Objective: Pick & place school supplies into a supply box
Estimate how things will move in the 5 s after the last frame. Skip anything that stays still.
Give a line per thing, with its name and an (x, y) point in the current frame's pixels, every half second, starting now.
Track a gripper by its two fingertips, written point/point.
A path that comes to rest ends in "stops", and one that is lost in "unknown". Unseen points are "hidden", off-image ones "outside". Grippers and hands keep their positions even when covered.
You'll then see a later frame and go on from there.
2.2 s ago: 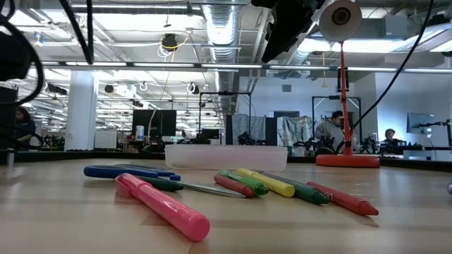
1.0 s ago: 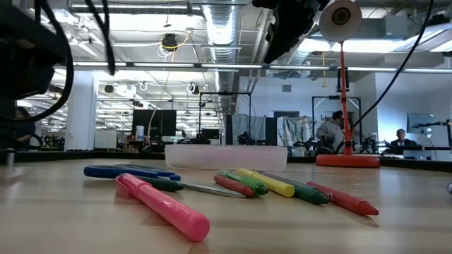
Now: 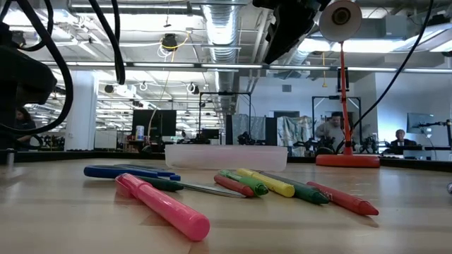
dark slim pen: hidden hidden hidden hidden hidden hidden (20, 144) (135, 119) (203, 123) hidden hidden
robot's left gripper: outside outside outside outside outside outside outside (146, 118)/(145, 118) (211, 117)/(211, 117) (208, 137)/(209, 138) (208, 129)/(210, 128)
robot's right gripper: (269, 59)/(267, 62) (267, 58)/(265, 61) (267, 58)/(265, 61) (267, 58)/(265, 61) (269, 54)/(267, 58) (271, 52)/(270, 56) (281, 58)/(279, 61) (300, 65)/(298, 68) (305, 61)/(303, 64) (311, 58)/(309, 61) (335, 62)/(332, 64)

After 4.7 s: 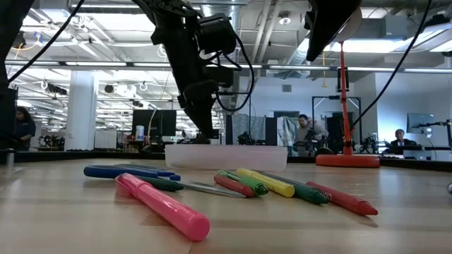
teal blue pen: hidden hidden hidden hidden hidden hidden (418, 180) (385, 160) (330, 127) (273, 102) (240, 120)
robot's left gripper: (209, 136)/(211, 137) (208, 102)/(208, 100) (189, 59)/(190, 54) (155, 73)/(157, 68) (152, 65)/(155, 60) (148, 65)/(150, 60) (141, 70)/(143, 66) (128, 75)/(130, 74) (128, 74)/(131, 75) (123, 73)/(127, 72) (99, 78)/(105, 76)
robot's right gripper: (312, 58)/(310, 60) (389, 68)/(381, 70) outside/(439, 103) outside outside outside outside (431, 187)/(426, 186) (366, 128)/(363, 127) (276, 104)/(275, 104) (243, 128)/(242, 127)

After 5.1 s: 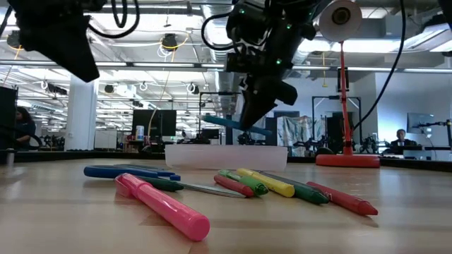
teal blue pen: (235, 125) (235, 125) (228, 120) (227, 119) hidden hidden hidden hidden hidden hidden hidden
robot's left gripper: (92, 81)/(98, 78) (90, 78)/(95, 75) (90, 78)/(96, 74) (90, 78)/(96, 74) (98, 73)/(102, 68) (124, 76)/(120, 72) (147, 104)/(139, 100) (134, 157)/(118, 156) (138, 167)/(122, 168) (142, 159)/(126, 159) (130, 176)/(113, 179)
robot's right gripper: (243, 129)/(242, 128) (242, 129)/(241, 128) (234, 125)/(233, 124) (233, 125)/(232, 124) (244, 72)/(242, 74) outside outside/(318, 7) (346, 7)/(342, 16) outside/(363, 10) stops

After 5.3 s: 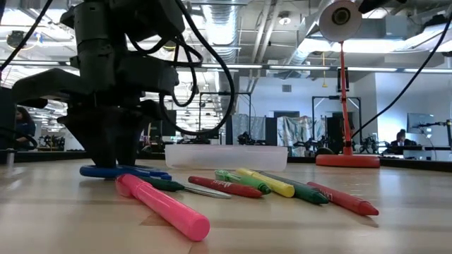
blue-handled scissors: (146, 178) (145, 176) (145, 175) (145, 175) (144, 175) (142, 174) (147, 145) (210, 106) (227, 106) hidden hidden
small red crayon: (226, 186) (226, 186) (234, 185) (242, 185) stops
light green pen: (244, 181) (244, 181) (248, 181) (253, 181) stops
robot's left gripper: (130, 176)/(116, 180) (117, 176)/(104, 181) (112, 178)/(103, 181) (112, 178)/(103, 181) (116, 174)/(106, 177) (116, 171)/(107, 173) (125, 151)/(117, 151) (176, 119)/(178, 118) (200, 119)/(204, 118) (192, 133)/(195, 133) (192, 134)/(195, 133)
robot's right gripper: (365, 1)/(362, 11) (365, 1)/(361, 11) (366, 2)/(362, 12) (364, 5)/(361, 13) (363, 5)/(360, 13) (362, 6)/(359, 14) (360, 7)/(358, 14) (351, 9)/(350, 14) (345, 18)/(345, 22) stops

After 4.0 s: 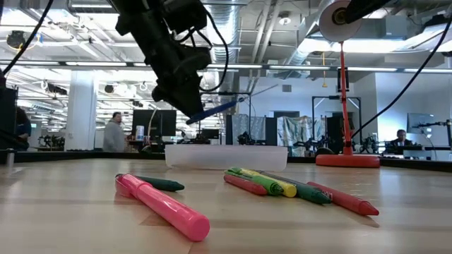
robot's left gripper: (200, 119)/(204, 118) (192, 133)/(195, 133) (192, 134)/(195, 133) (191, 134)/(197, 133) (202, 103)/(206, 100) (195, 102)/(198, 98) (181, 104)/(182, 101) (172, 105)/(173, 103) (169, 104)/(170, 101) (156, 107)/(157, 106) (142, 118)/(142, 118)
robot's right gripper: (345, 18)/(345, 22) (345, 20)/(346, 24) (345, 20)/(346, 24) (347, 23)/(347, 26) (438, 45)/(416, 59) outside/(450, 91) outside outside outside outside (450, 188)/(449, 187)

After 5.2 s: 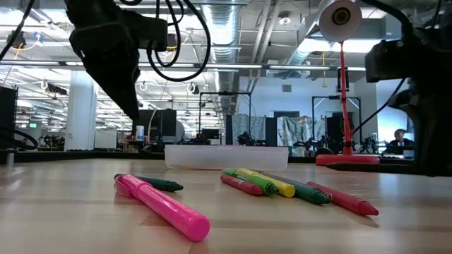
black pen: (388, 169) (330, 147) (272, 126) (237, 115) (237, 118) hidden hidden hidden hidden hidden hidden
small red crayon: (241, 185) (241, 185) (241, 185) (237, 185) (228, 185) (224, 185) stops
robot's left gripper: (139, 120)/(139, 119) (140, 119)/(140, 119) (138, 117)/(140, 117) (117, 111)/(120, 111) (117, 108)/(121, 108) (120, 107)/(123, 107) (120, 107)/(123, 107) (135, 100)/(131, 96) (146, 97)/(142, 86) (80, 132)/(106, 109) (90, 189)/(135, 162)
robot's right gripper: (424, 173)/(422, 173) (335, 128)/(334, 128) (249, 104)/(249, 104) (247, 123)/(247, 123) (245, 122)/(245, 122) (242, 120)/(242, 120) (243, 121)/(243, 120) (275, 99)/(274, 100) (342, 107)/(338, 109) (373, 116)/(368, 116) (370, 103)/(365, 104)

